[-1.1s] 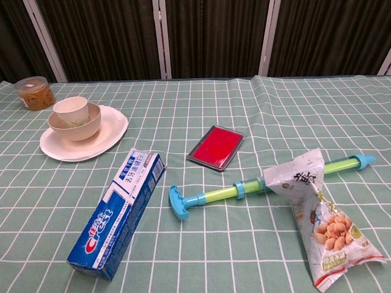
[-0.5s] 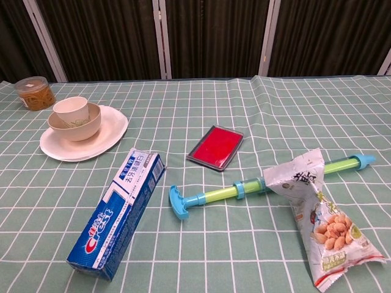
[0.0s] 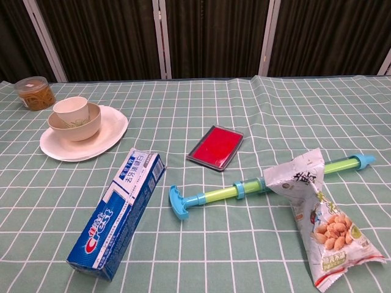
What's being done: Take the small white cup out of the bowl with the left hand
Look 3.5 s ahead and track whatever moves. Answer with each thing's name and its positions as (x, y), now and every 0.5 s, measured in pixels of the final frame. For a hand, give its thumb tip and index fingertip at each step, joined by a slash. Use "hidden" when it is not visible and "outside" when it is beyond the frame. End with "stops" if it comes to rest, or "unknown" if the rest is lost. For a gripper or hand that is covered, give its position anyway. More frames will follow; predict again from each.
small white paper cup: (73, 114) (73, 114) (73, 114) (72, 113) (66, 107) (63, 95) (69, 135) (76, 172)
left robot hand: outside (27, 113)/(35, 87) (54, 116)/(58, 101) (62, 119)/(63, 111) (55, 117)/(55, 112) (48, 106)/(47, 101) (46, 147)/(47, 142) (52, 183)/(55, 179)

